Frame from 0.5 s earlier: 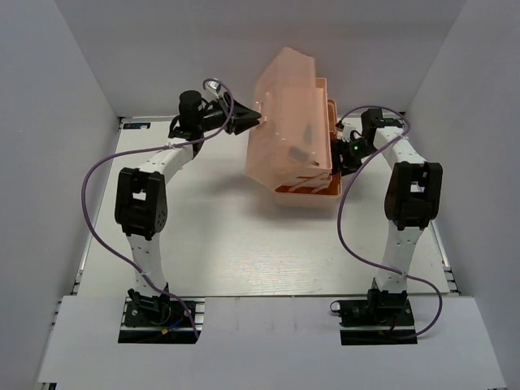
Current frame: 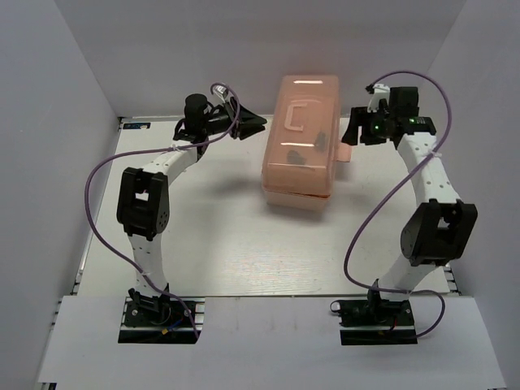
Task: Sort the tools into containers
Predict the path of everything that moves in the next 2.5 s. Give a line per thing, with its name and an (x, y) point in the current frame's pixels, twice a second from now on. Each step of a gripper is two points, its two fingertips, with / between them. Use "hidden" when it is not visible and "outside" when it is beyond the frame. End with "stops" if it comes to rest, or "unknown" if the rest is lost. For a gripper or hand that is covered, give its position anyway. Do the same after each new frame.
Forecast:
robot's left gripper: (265, 128)/(266, 122) (254, 137)/(260, 130) (265, 182)/(272, 176) (256, 189)/(265, 183) (235, 174)/(245, 167) (206, 166)/(230, 162)
robot's right gripper: (343, 140)/(360, 139) (357, 145)/(371, 145) (337, 145)/(349, 145) (337, 151)/(350, 149) (334, 160)/(346, 158) (348, 164)/(373, 158)

